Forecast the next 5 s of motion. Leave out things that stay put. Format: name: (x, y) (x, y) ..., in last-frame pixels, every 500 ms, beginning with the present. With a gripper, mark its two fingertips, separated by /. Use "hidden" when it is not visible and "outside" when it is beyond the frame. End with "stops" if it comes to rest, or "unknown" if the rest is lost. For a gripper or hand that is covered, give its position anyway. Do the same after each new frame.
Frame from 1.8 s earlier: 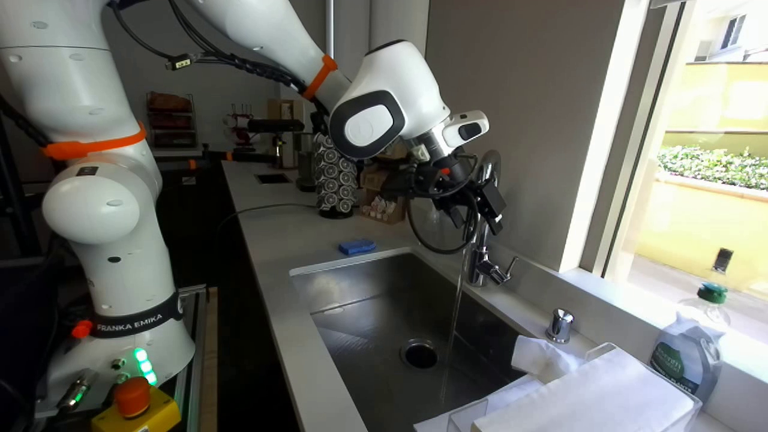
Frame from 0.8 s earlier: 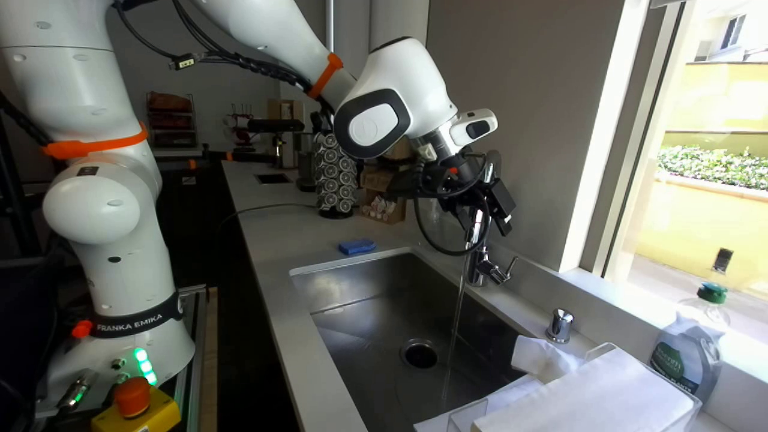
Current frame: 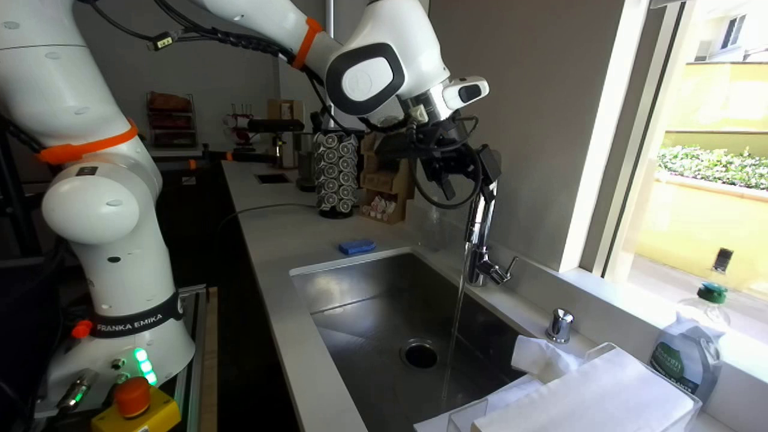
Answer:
chrome gooseneck faucet spout: (482, 200) (482, 200) (482, 200) (482, 200) (482, 200) (482, 200) (480, 199) (473, 196) (464, 194) (455, 191) (454, 191)
gripper: (491, 203)/(454, 200) (479, 185)/(442, 183) (478, 192)/(440, 188) (478, 214)/(438, 206) (488, 219)/(448, 211) (490, 219)/(452, 210) (484, 215)/(447, 204) (467, 210)/(434, 195) (446, 204)/(417, 189) (428, 197)/(404, 183) (428, 203)/(402, 191)

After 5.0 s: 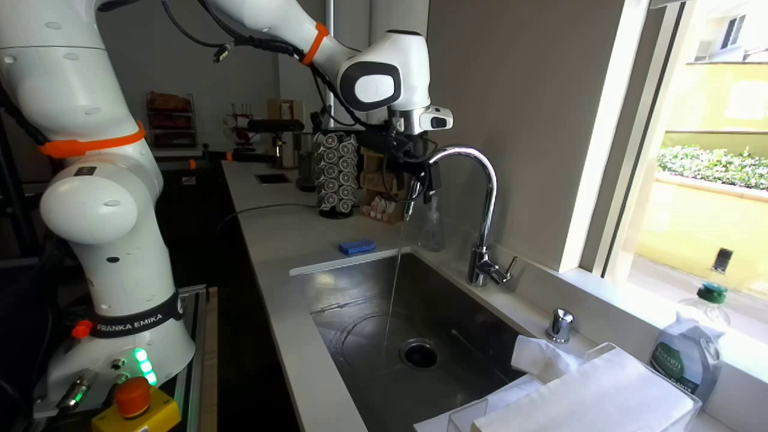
gripper: (428, 203)/(402, 191) (422, 196)/(396, 186) (410, 173)/(383, 164) (438, 157)/(408, 156) (491, 192)/(459, 187) (493, 195)/(461, 190) (504, 226)/(468, 218) (514, 253)/(476, 240) (522, 270)/(485, 252) (527, 270)/(492, 252) (528, 270)/(492, 252)

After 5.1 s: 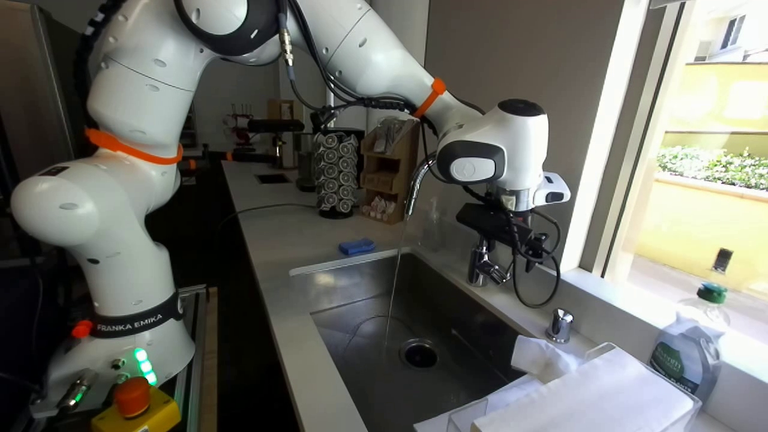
gripper: (528, 270)/(492, 253) (528, 268)/(494, 249) (521, 271)/(497, 257) (515, 265)/(507, 260) (515, 263)/(506, 258) (513, 259)/(507, 257) (512, 259)/(507, 256) (511, 257)/(506, 255) (510, 256)/(505, 254) (509, 254)/(496, 248) (516, 244)/(485, 230)

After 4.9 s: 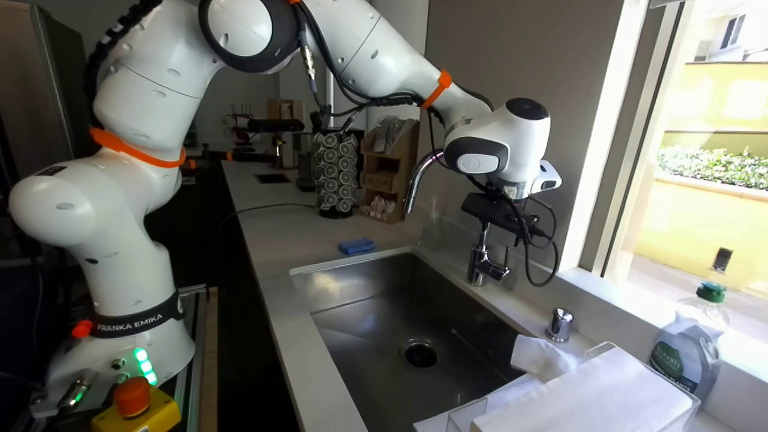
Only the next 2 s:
gripper: (515, 245)/(486, 232) (520, 239)/(485, 226) (520, 235)/(483, 223) (508, 227)/(469, 215) (501, 219)/(460, 209)

